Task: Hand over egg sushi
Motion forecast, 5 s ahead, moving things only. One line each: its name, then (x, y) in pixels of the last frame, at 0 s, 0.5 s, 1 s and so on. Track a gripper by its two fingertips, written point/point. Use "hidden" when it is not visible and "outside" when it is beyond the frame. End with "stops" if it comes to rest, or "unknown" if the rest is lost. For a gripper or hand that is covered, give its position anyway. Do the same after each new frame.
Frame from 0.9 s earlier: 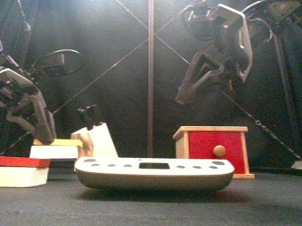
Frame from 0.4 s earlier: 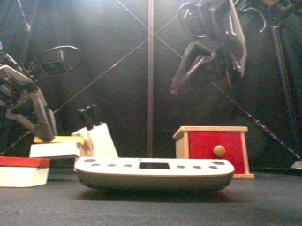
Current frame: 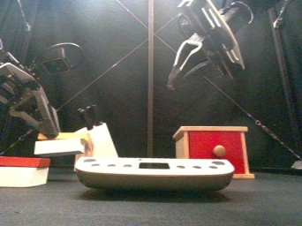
egg sushi toy with yellow top: (62, 144) (65, 140) (78, 119) (89, 70) (91, 56) (96, 52) (99, 52) (102, 55) (102, 58) (104, 61) (105, 64)
left gripper: (53, 137)/(58, 135) (57, 133)/(61, 131) (69, 112)/(72, 112) (81, 62)/(78, 68) (83, 48)/(79, 55) (88, 44)/(84, 52) (92, 44)/(87, 52) (95, 46)/(90, 54) (95, 49)/(90, 56) (96, 52)/(92, 59) (97, 55)/(93, 62)
right gripper: (168, 87)/(172, 89) (176, 92)/(180, 93) (147, 76)/(150, 77) (130, 48)/(133, 56) (118, 38)/(122, 67) (109, 43)/(115, 70) (105, 45)/(111, 70) (103, 47)/(109, 71) (100, 48)/(106, 71) (101, 53)/(106, 71) (102, 57)/(107, 70)

